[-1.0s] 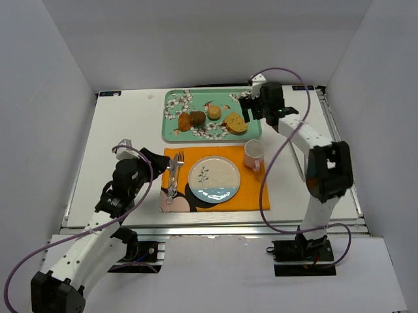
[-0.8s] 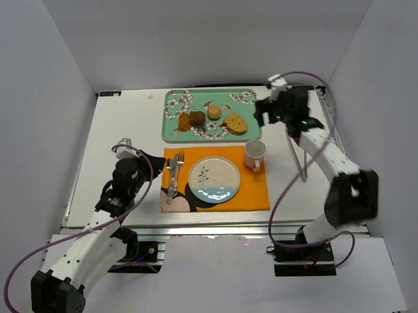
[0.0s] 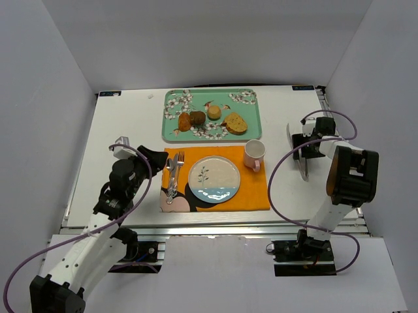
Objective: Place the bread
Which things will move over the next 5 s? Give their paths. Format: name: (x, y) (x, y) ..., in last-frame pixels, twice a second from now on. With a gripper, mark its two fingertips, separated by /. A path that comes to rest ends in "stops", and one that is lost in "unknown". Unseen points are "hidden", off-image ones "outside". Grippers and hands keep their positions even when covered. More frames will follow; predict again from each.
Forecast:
metal tongs: (300, 151) (298, 145) (264, 109) (240, 109) (235, 111) (235, 113) (234, 115) (233, 119) stops
robot's right gripper: (295, 157)/(311, 156) (300, 154)/(301, 154) (279, 118)/(282, 116) (239, 113)/(241, 109) (236, 118)/(239, 113) (234, 120)/(237, 113) (236, 122)/(239, 115) (236, 126)/(239, 118) (235, 128)/(237, 119) (237, 125)/(240, 116) (239, 123)/(241, 118)

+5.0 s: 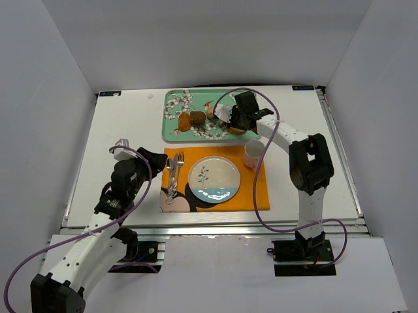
metal tongs: (233, 121) (234, 122) (232, 124) (235, 169) (239, 175) (239, 175) (240, 177) (242, 179) (257, 137) (278, 138) (290, 154)
small round golden bread: (212, 113) (213, 114) (205, 118) (209, 168) (212, 177) (213, 178) (213, 179) stops
robot's right gripper: (239, 123)/(241, 118) (241, 122)/(241, 121) (242, 126)/(243, 123) (249, 172)/(249, 170) (249, 179)/(249, 173) (249, 179)/(249, 171) (250, 182)/(250, 173) (250, 184)/(249, 175) (256, 133)/(257, 132) (291, 149)/(292, 150) (285, 157)/(302, 159)

